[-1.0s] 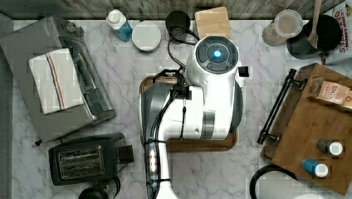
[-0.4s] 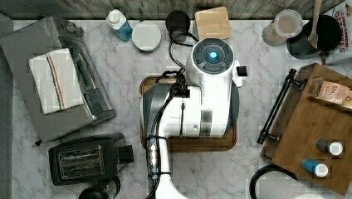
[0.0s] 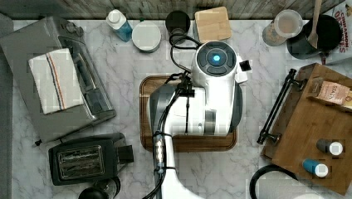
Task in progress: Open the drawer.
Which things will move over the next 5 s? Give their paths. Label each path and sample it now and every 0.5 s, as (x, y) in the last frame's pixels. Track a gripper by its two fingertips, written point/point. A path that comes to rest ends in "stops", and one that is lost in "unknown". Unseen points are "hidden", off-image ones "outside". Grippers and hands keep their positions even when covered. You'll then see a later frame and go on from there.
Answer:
wooden drawer with black handle: (310, 124) (310, 124) (310, 124) (310, 124) (310, 124) (310, 124) (310, 124) (310, 124) (309, 123) (304, 121) (283, 111)
gripper: (217, 96)/(193, 83) (233, 94)/(210, 82) (259, 96)/(236, 85) (287, 95)/(264, 83) (294, 101)/(272, 87) (292, 104)/(270, 91) (283, 108)/(263, 97) (279, 109)/(259, 99) (278, 107)/(258, 97) (272, 105)/(254, 92) (248, 95)/(231, 82)

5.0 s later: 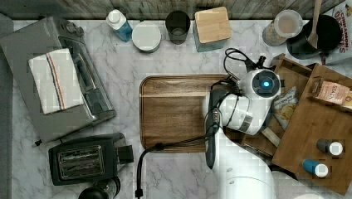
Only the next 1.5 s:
wooden drawer with black handle: (283, 111) (268, 104) (263, 102) (263, 102)
gripper: (248, 95)/(231, 82) (232, 88)/(215, 75) (228, 85)/(211, 71) (228, 85)/(212, 70)

